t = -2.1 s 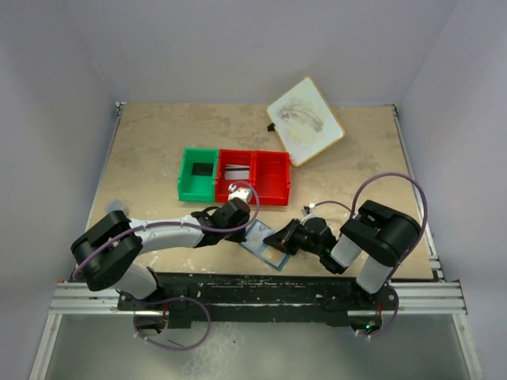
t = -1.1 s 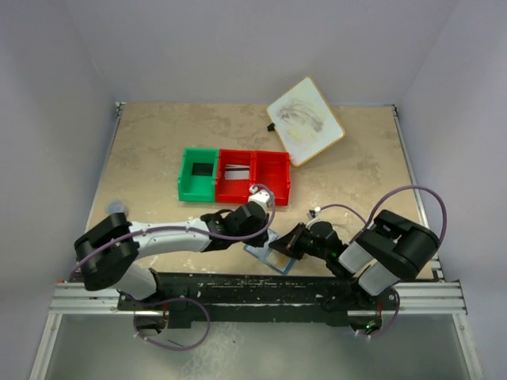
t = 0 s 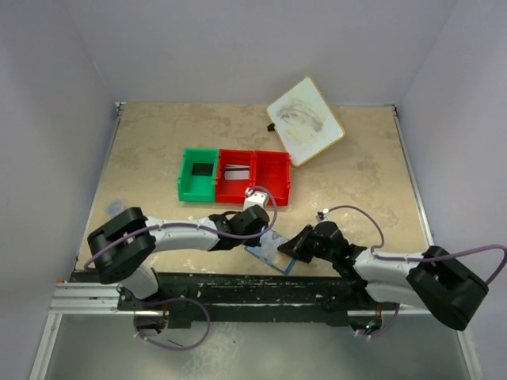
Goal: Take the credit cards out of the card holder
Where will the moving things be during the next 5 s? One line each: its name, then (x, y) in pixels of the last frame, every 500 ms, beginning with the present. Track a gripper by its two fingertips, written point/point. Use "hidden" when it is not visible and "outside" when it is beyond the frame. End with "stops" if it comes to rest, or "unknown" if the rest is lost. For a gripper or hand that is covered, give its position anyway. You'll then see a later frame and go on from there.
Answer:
silver credit card: (268, 245) (269, 242) (269, 241) (269, 241) (270, 241) (270, 241) (280, 238) (269, 185) hidden hidden hidden
robot's left gripper: (257, 236)/(258, 236) (253, 209)/(255, 209) (259, 204)/(260, 204) (267, 235)/(268, 235) (266, 235)/(268, 235) (266, 234)/(268, 234) (262, 233)/(263, 233) (230, 201)/(244, 199) (183, 215)/(203, 207) (167, 217)/(185, 206) (164, 218)/(182, 208)
robot's right gripper: (278, 248)/(278, 248) (279, 245)/(279, 245) (278, 243)/(278, 243) (277, 242)/(277, 242) (275, 241)/(277, 243) (272, 238)/(272, 238) (281, 238)/(281, 238) (281, 187)/(281, 187) (236, 158)/(236, 158) (229, 164)/(229, 164) (232, 167)/(232, 167)

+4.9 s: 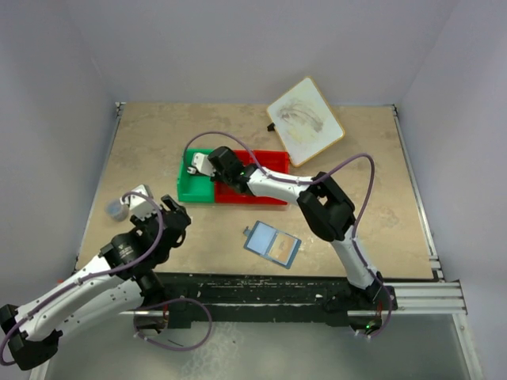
blue card holder: (273, 245) (273, 245) (273, 245) (273, 245) (273, 245) (273, 245) (268, 246) (250, 247) (247, 249) (250, 249) (253, 249)
robot's left gripper: (164, 218)/(183, 208) (160, 216)/(178, 205) (160, 216)/(179, 205) (167, 216)/(186, 206) (214, 217)/(232, 214) (241, 250)/(258, 250) (252, 251)/(268, 248) (235, 234)/(252, 231) (246, 231)/(263, 232) (237, 214)/(255, 213) (209, 235)/(227, 231)
robot's right gripper: (232, 167)/(232, 167) (231, 167)/(231, 167) (229, 176)/(232, 167) (233, 158)/(241, 150) (280, 224)/(292, 224) (283, 227)/(296, 228) (277, 235)/(287, 237) (253, 257)/(263, 258) (244, 263)/(252, 263) (262, 240)/(275, 243) (268, 194)/(285, 198)

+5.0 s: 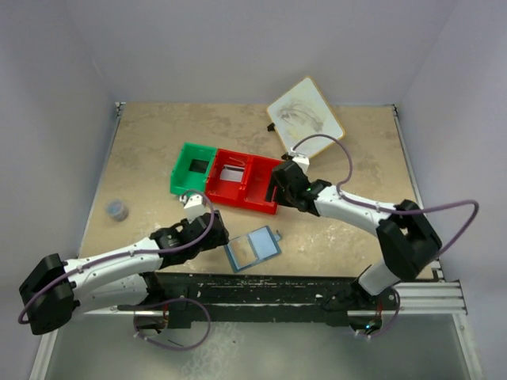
blue card holder: (253, 249) (253, 249) (253, 249) (253, 250) (250, 250) (248, 249) (247, 249) (245, 249) stops
red double bin: (246, 181) (250, 181) (254, 181) stops
green bin: (193, 171) (196, 174) (200, 177) stops
robot's left gripper: (209, 237)/(227, 232) (216, 250)/(232, 247) (228, 245)/(237, 243) (232, 249)/(239, 247) (227, 247)/(233, 245) (221, 244)/(227, 242) (218, 241)/(224, 239) (218, 241)/(224, 239) (220, 243)/(228, 239) (223, 244)/(231, 239) (218, 247)/(227, 242)
robot's right gripper: (268, 195)/(286, 198) (288, 194)/(305, 195) (262, 224)/(271, 224) (248, 243)/(254, 243) (247, 244)/(247, 244) (248, 242)/(248, 242) (248, 235)/(248, 235) (242, 243)/(242, 243) stops

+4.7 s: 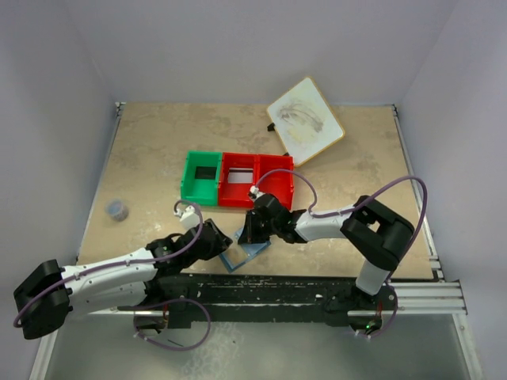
robot's left gripper: (222, 245)/(231, 240) (220, 245)/(229, 240) (220, 245)/(229, 240) (218, 246)/(228, 241) (220, 245)/(229, 240) (225, 243)/(234, 238) (233, 240)/(242, 236) (250, 232)/(258, 228) (233, 223)/(243, 219) (218, 237)/(226, 234) (221, 243)/(228, 241)
robot's right gripper: (240, 242)/(240, 242) (240, 242)/(240, 242) (240, 242)/(240, 242) (240, 242)/(240, 242) (240, 242)/(240, 242) (240, 242)/(240, 242) (249, 240)/(249, 240) (276, 239)/(276, 239) (266, 227)/(268, 227) (240, 237)/(243, 237) (240, 241)/(244, 241)

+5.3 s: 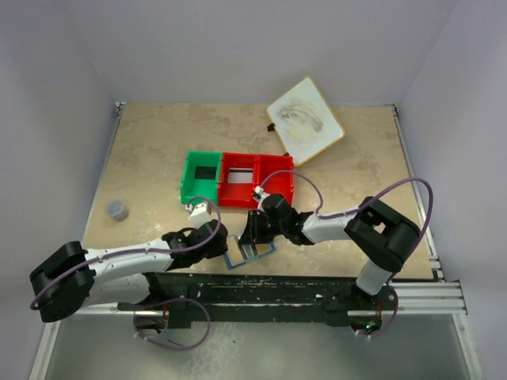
robot's left gripper: (224, 245)/(226, 244) (227, 243)/(228, 242) (224, 244)/(225, 243) (222, 249)/(225, 248) (222, 246)/(224, 246) (220, 245)/(222, 245) (219, 246)/(220, 246) (220, 246)/(221, 246) (219, 235)/(224, 234) (226, 249)/(228, 248) (230, 247)/(231, 247)

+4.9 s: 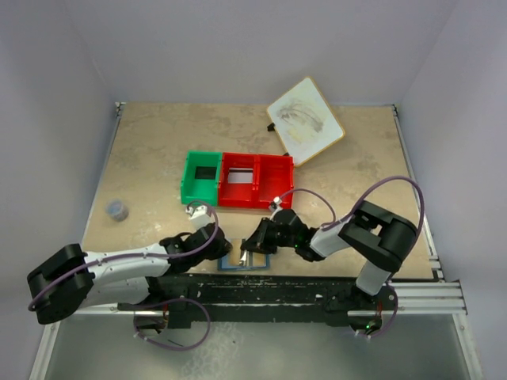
gold credit card: (236, 253) (241, 245) (247, 236) (265, 200) hidden hidden hidden hidden hidden hidden hidden
robot's left gripper: (230, 247)/(231, 247) (227, 247)/(228, 247) (222, 247)/(225, 245) (214, 240)/(226, 236) (204, 238)/(220, 232) (193, 215)/(207, 211) (187, 191)/(188, 191) (187, 193)/(188, 194) (183, 190)/(185, 190) stops
robot's right gripper: (241, 247)/(242, 247) (241, 246)/(242, 246) (249, 237)/(249, 237) (273, 186)/(273, 186) (275, 170)/(275, 170) (272, 164)/(272, 164) (271, 157)/(271, 157) (271, 160)/(271, 160) (268, 161)/(268, 161) (266, 166)/(266, 166) (264, 169)/(265, 165)

